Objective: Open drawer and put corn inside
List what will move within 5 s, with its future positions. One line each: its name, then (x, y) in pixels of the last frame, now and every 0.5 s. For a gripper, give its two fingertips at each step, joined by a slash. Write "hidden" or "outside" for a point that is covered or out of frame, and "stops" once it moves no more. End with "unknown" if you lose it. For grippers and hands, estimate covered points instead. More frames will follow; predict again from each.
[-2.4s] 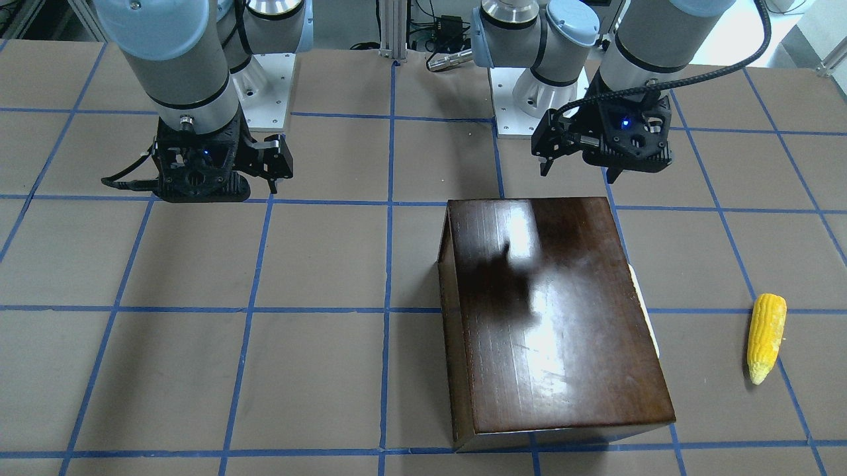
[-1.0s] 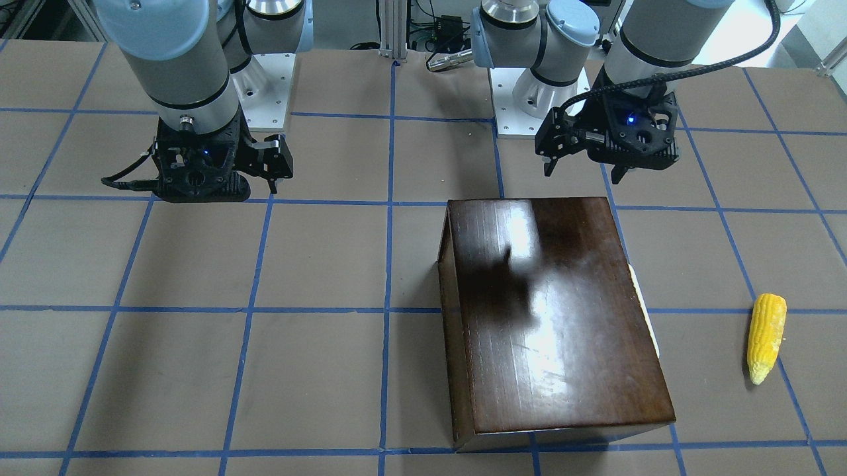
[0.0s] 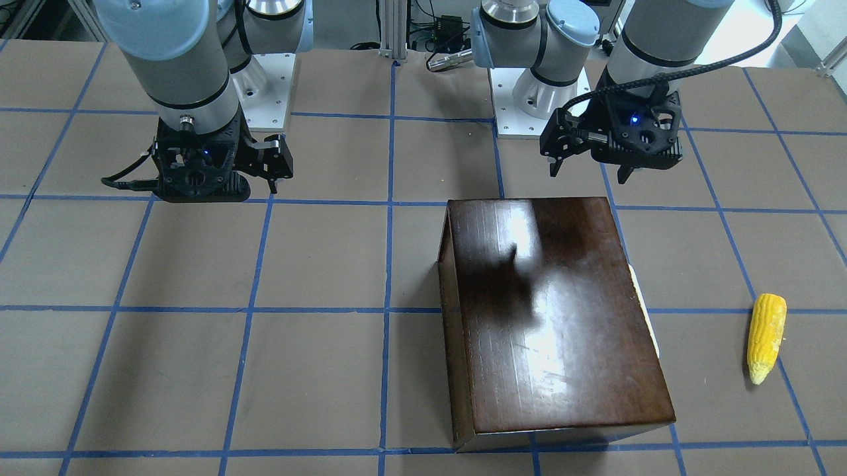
robot's left gripper: (614, 181)/(553, 174) (618, 181)/(556, 175) (625, 186)/(563, 181) (670, 195)/(608, 195) (726, 210)/(664, 210) (763, 228)/(703, 223) (778, 252)/(722, 242) (764, 282)/(713, 271) (741, 294)/(696, 287) (727, 299)/(685, 294) (695, 311)/(654, 305)

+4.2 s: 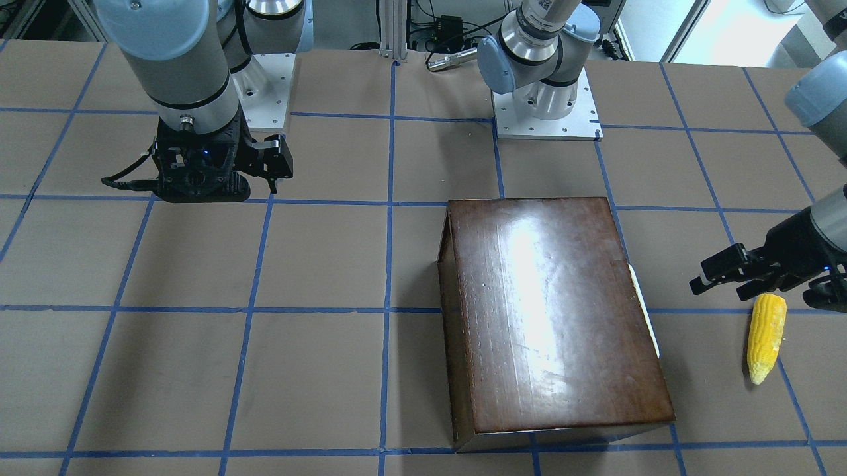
wooden drawer with white handle: (556, 315) (556, 315) (556, 315) (556, 315) (556, 315) (556, 315) (556, 315) (558, 315) (561, 315) (568, 315) (575, 315)
robot's left gripper: (735, 296)/(692, 290) (716, 302)/(676, 297) (687, 313)/(647, 308) (675, 316)/(637, 311) (667, 316)/(630, 311) (660, 316)/(624, 311) (660, 318)/(623, 312) (665, 321)/(628, 315) (669, 322)/(631, 314) (675, 322)/(637, 314) (683, 321)/(646, 313)

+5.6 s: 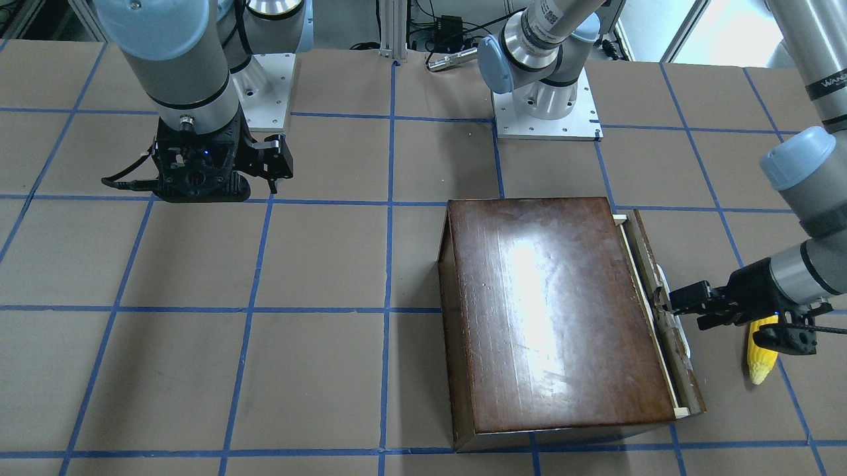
wooden drawer with white handle: (582, 315) (588, 316) (594, 316) (601, 316) (608, 316) (615, 316) (621, 316) stops
robot's left gripper: (694, 324)/(657, 315) (701, 325)/(663, 316) (710, 329)/(670, 320) (714, 328)/(674, 319) (725, 325)/(686, 318) (735, 326)/(695, 318) (742, 328)/(701, 320) (746, 328)/(705, 320) (747, 327)/(706, 319) (754, 324)/(711, 316) (778, 313)/(733, 305)

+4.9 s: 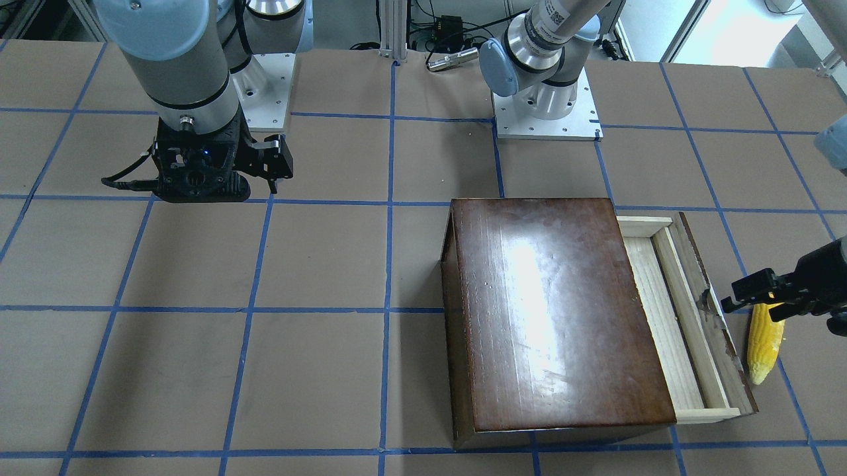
yellow corn cob: (766, 337) (766, 337) (766, 337) (766, 337) (766, 337) (766, 337) (766, 337) (766, 337) (767, 337) (795, 334) (813, 329)
robot's left gripper: (767, 317)/(723, 309) (824, 301)/(774, 292) (845, 305)/(793, 288) (833, 313)/(781, 291) (810, 318)/(761, 295) (793, 328)/(748, 304) (789, 328)/(746, 304) (788, 329)/(746, 306) (775, 324)/(754, 313) (789, 322)/(775, 314) (825, 309)/(809, 302)

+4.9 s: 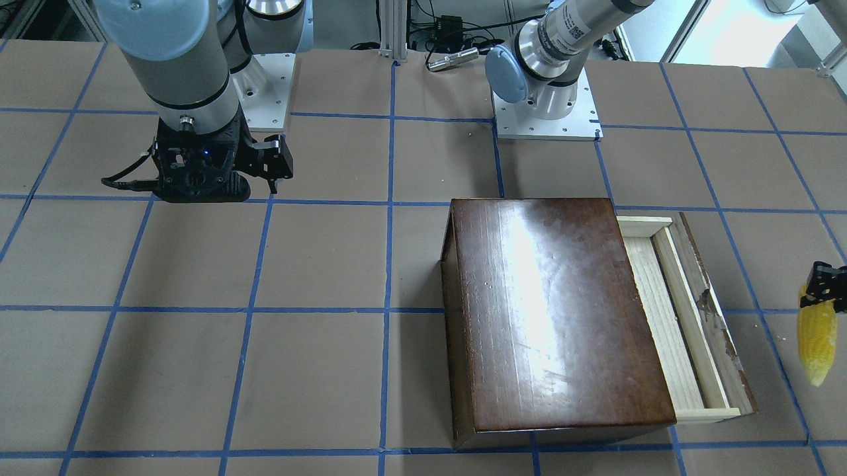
yellow corn cob: (817, 332) (802, 320) (772, 310) (708, 306) (682, 312) (674, 323) (668, 330) stops
robot's left gripper: (817, 313)/(801, 306) (817, 295)/(800, 290) (759, 278)/(743, 276) (690, 272)/(675, 271) (674, 278)/(660, 276) (668, 295)/(655, 294) (663, 301)/(648, 299) (690, 299)/(647, 294) (720, 282)/(670, 278) (713, 250)/(656, 248) (655, 227)/(594, 224)

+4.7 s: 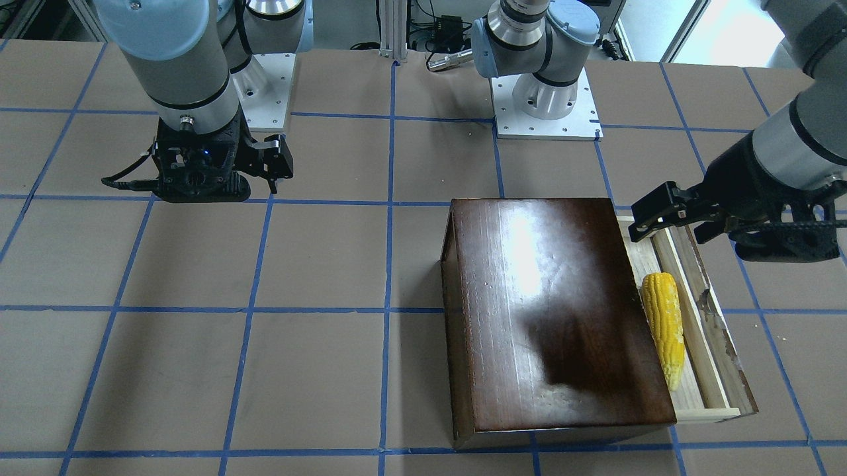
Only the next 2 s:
robot's left gripper: (690, 238)/(630, 236) (633, 217)/(573, 215) (609, 203)/(548, 201) (605, 190)/(544, 188) (605, 188)/(544, 186)

